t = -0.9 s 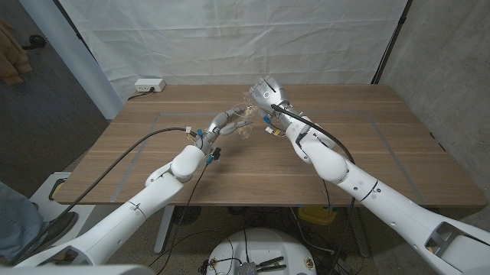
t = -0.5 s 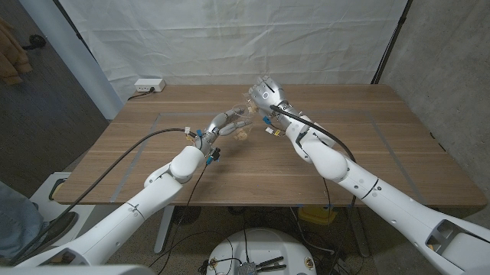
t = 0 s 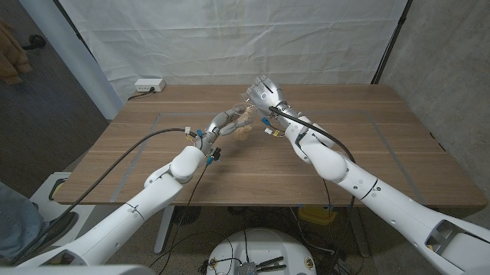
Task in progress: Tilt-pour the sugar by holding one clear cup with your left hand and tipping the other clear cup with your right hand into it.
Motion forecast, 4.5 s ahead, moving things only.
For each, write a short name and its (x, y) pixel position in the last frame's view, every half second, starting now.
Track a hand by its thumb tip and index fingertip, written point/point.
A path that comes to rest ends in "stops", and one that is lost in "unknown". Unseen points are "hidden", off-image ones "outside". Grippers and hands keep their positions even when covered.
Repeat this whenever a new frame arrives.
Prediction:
clear plastic cup: (243, 121) (243, 121) (244, 122) (243, 121) (236, 119) (230, 117) (225, 117) (220, 118) (219, 120) (219, 122)
clear plastic cup: (256, 94) (254, 93) (254, 91) (254, 87) (257, 85) (259, 88) (266, 97) (273, 106) (280, 114) (283, 118)
left robot hand: (252, 121)/(244, 109) (252, 121)/(244, 109) (252, 122)/(245, 110) (251, 122)/(242, 109) (245, 119)/(235, 108) (238, 117)/(229, 106) (232, 117)/(223, 107) (228, 118)/(219, 108) (227, 120)/(218, 110) (227, 122)/(218, 112)
right robot hand: (254, 108)/(245, 95) (253, 107)/(243, 95) (252, 104)/(246, 88) (252, 100)/(251, 79) (252, 97)/(257, 75) (252, 98)/(264, 78) (258, 104)/(269, 87) (266, 111)/(275, 97) (272, 117)/(283, 106) (274, 118)/(286, 111)

